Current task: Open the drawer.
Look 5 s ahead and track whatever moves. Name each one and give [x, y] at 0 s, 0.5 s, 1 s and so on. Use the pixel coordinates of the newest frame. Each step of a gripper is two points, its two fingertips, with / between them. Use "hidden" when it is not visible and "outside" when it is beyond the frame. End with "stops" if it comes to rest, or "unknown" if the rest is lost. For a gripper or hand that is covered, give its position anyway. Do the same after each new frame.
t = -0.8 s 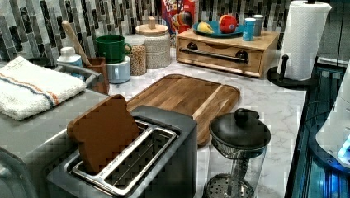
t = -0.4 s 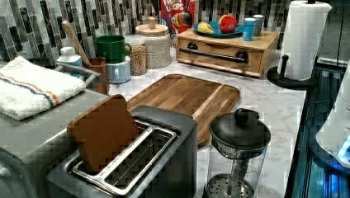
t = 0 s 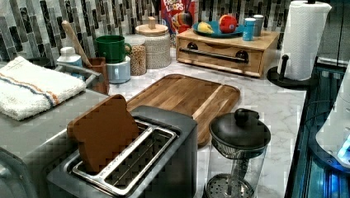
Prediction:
black robot gripper: outside outside [186, 33]/[203, 28] [194, 41]/[207, 31] [197, 45]/[207, 33] [198, 48]/[209, 35] [203, 54]/[213, 43] [205, 59]/[215, 49] [205, 66]/[215, 55] stops

